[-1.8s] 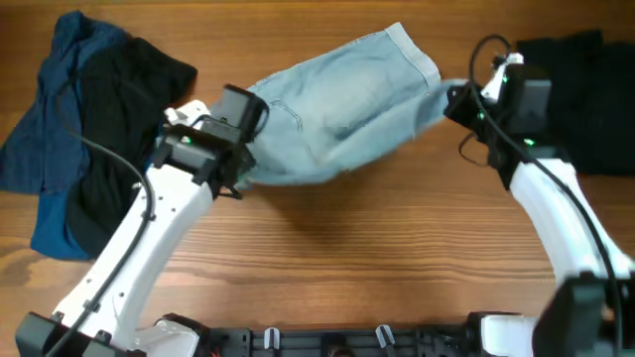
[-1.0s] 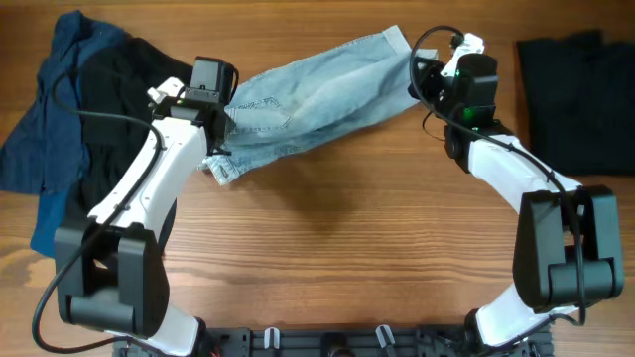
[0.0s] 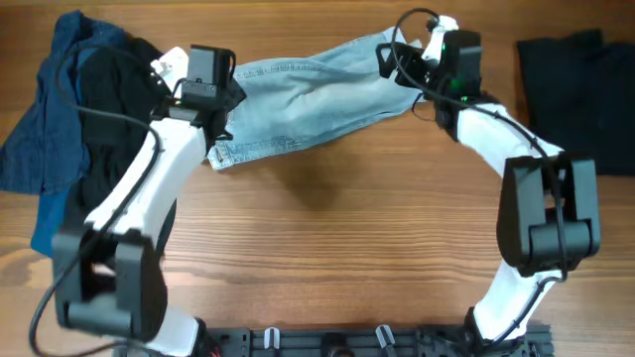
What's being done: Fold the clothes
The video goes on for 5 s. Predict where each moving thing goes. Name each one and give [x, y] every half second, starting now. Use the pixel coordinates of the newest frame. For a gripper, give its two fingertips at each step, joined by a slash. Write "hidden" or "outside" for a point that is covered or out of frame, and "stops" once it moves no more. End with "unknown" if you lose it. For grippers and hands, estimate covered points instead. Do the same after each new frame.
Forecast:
robot's left gripper: [182, 113]/[222, 85] [201, 126]/[243, 104] [210, 136]/[251, 116] [209, 136]/[251, 116] [210, 135]/[251, 115] [210, 130]/[252, 112] [209, 129]/[253, 113] [209, 127]/[252, 112] [208, 127]/[251, 111] [199, 114]/[246, 99] [186, 109]/[238, 95]
robot's right gripper: [378, 50]/[413, 58] [368, 62]/[406, 54] [369, 75]/[377, 74] [370, 73]/[374, 72] [372, 28]/[378, 28] [354, 53]/[392, 50] [336, 68]/[337, 68] [330, 61]/[331, 61] [334, 54]/[338, 53] [436, 38]/[476, 52] [413, 70]/[445, 73]

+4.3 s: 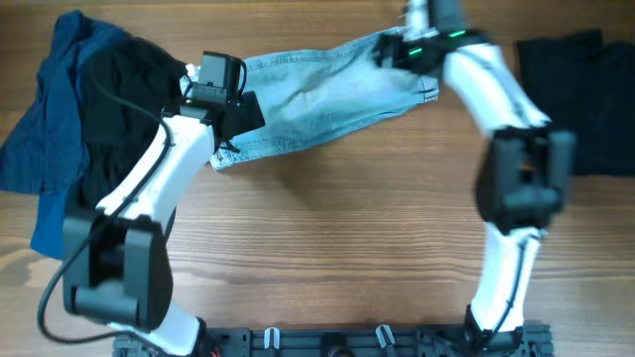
light blue denim shorts: [316, 96] [316, 96] [316, 96] [320, 98] [328, 102] [336, 103] stops
robot's left gripper: [205, 125]/[250, 112] [196, 111]/[245, 97] [180, 113]/[234, 98] [180, 117]/[234, 103] [183, 127]/[236, 113] [189, 121]/[240, 107] [200, 130]/[248, 118] [186, 133]/[231, 115] [189, 133]/[234, 116] [190, 133]/[233, 116] [195, 133]/[237, 117]
robot's right gripper: [381, 51]/[420, 59] [421, 63]/[456, 69] [408, 83]/[432, 83] [425, 91]/[426, 91] [453, 110]/[454, 111] [437, 82]/[477, 91] [449, 65]/[493, 72] [457, 75]/[497, 82] [449, 95]/[483, 103] [439, 93]/[465, 101] [445, 97]/[445, 97]

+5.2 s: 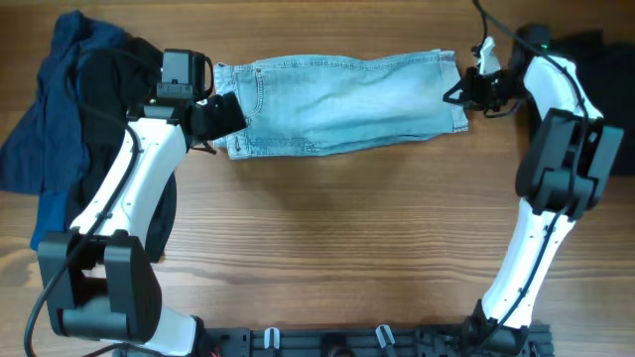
light blue denim shorts: [337, 104] [385, 105] [352, 105] [337, 105] [322, 106] [322, 106] [322, 106] [322, 106] [322, 105] [321, 104] [322, 92]
robot's left gripper: [195, 132]/[238, 116] [204, 126]/[247, 109] [204, 125]/[247, 108] [204, 124]/[247, 108] [204, 123]/[247, 107] [204, 123]/[247, 106] [206, 122]/[248, 106] [207, 121]/[249, 105] [155, 113]/[196, 87] [148, 113]/[188, 87] [150, 113]/[189, 86]
robot's right gripper: [448, 97]/[448, 97] [502, 78]/[503, 78] [383, 75]/[383, 75] [321, 86]/[321, 86] [289, 93]/[296, 90] [274, 100]/[303, 91] [365, 71]/[403, 73] [365, 86]/[404, 87] [364, 123]/[365, 123] [364, 157]/[364, 157] [392, 92]/[392, 92]

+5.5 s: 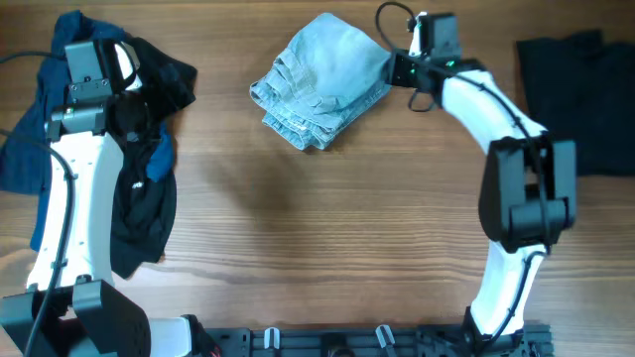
light blue denim shorts: [325, 80] [325, 80] [325, 80] [325, 80] [325, 79] [359, 78] [421, 72] [421, 72] [421, 72] [421, 70] [422, 55]
robot's right gripper: [386, 65]/[411, 69] [337, 109]/[375, 128] [316, 108]/[346, 139] [305, 115]/[333, 148] [312, 120]/[327, 136] [384, 120]/[387, 122] [446, 96]/[461, 112] [447, 86]/[467, 124] [399, 99]/[412, 141] [411, 92]/[417, 135] [422, 89]/[424, 114]

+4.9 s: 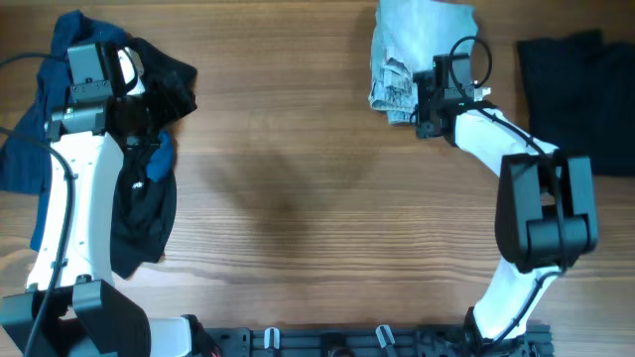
light blue denim shorts: [422, 58] [428, 52] [448, 54] [469, 41] [479, 31] [443, 23] [358, 17] [306, 43] [292, 60] [303, 74] [366, 81]
robot's right gripper: [421, 83]/[423, 118] [435, 98]/[435, 99] [480, 65]/[481, 66] [496, 29]/[497, 30] [538, 20]/[539, 21] [480, 4]/[481, 5] outside outside outside [356, 17]/[358, 17] [422, 45]/[424, 45]

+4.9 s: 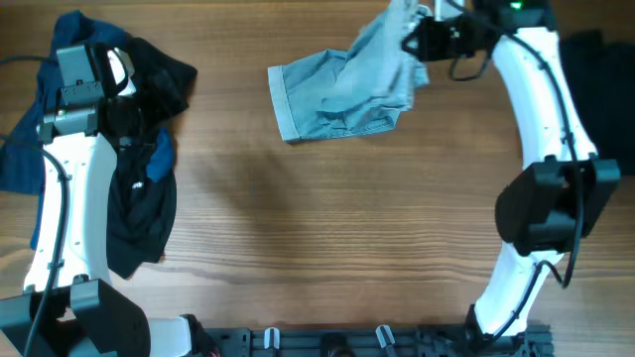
light blue denim shorts: [354, 84] [413, 65] [432, 79] [432, 79] [432, 79] [432, 79] [432, 79] [431, 79] [430, 79] [421, 83] [395, 98]
robot's left gripper: [145, 120]/[185, 94] [169, 117]/[210, 96] [189, 107]/[232, 89] [268, 101]/[301, 90] [309, 98]/[341, 92] [323, 102]/[353, 94] [332, 109]/[361, 100] [316, 106]/[344, 94] [343, 113]/[347, 112] [311, 112]/[311, 112] [273, 109]/[273, 109]
robot's right gripper: [407, 45]/[409, 45] [483, 34]/[498, 33] [474, 37]/[516, 41] [429, 50]/[468, 53] [430, 51]/[469, 56] [430, 52]/[469, 57] [430, 53]/[469, 59] [430, 53]/[469, 59] [430, 54]/[469, 60] [430, 56]/[468, 63] [427, 64]/[429, 65]

